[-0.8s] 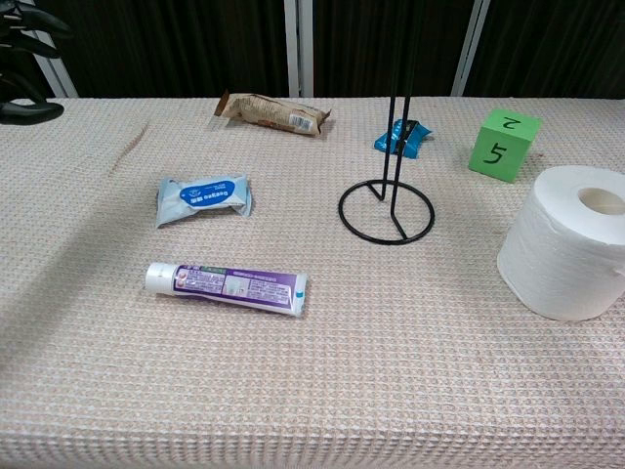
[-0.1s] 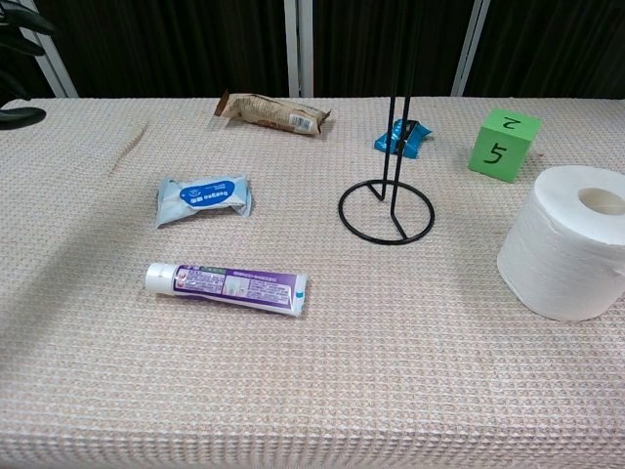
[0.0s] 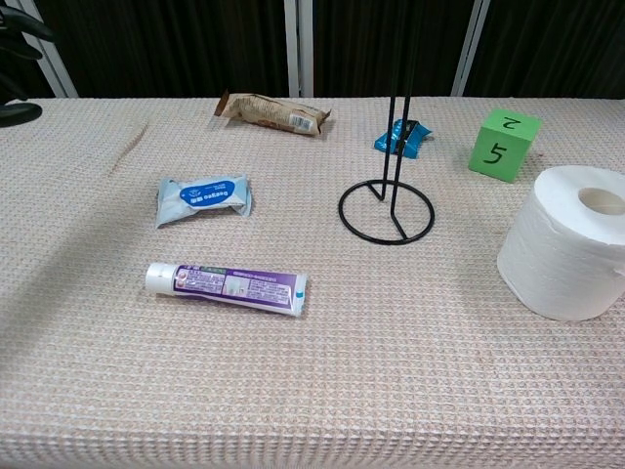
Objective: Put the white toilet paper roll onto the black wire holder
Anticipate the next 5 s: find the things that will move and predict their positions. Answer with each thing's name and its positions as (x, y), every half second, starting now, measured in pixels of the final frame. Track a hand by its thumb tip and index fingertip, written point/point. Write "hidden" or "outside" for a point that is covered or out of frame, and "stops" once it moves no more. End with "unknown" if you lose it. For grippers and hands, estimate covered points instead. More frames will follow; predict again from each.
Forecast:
white toilet paper roll: (572, 242) (572, 242) (572, 242) (569, 242) (571, 234) (585, 142) (598, 24) (447, 0) (432, 0) (433, 23) (428, 97)
right robot hand: outside outside (623, 278)/(621, 167) (609, 281)/(608, 182) (602, 269)/(604, 181) (607, 248)/(610, 166) outside outside outside outside (452, 64)/(451, 13)

